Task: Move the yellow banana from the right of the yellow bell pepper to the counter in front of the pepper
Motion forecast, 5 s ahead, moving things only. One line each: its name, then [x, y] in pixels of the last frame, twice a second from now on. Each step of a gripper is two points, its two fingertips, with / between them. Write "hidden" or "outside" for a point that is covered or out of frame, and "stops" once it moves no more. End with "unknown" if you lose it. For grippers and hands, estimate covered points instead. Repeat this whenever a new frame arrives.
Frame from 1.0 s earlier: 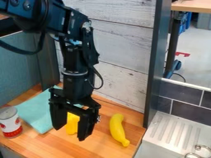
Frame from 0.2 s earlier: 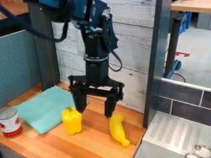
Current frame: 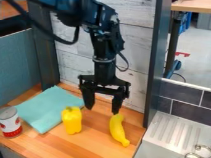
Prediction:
yellow banana: [118, 130] [118, 130] [118, 130] [113, 130] [105, 127] [93, 137] [79, 156] [72, 155] [65, 154] [68, 153] [69, 153]
black robot gripper: [89, 109]/[115, 114] [98, 112]/[122, 117] [101, 123]/[124, 125] [102, 132]/[120, 133] [95, 132]/[113, 133] [83, 142]/[102, 142] [70, 157]/[91, 157] [62, 157]/[82, 157] [55, 157]/[74, 157] [52, 151]/[79, 149] [46, 126]/[77, 130]

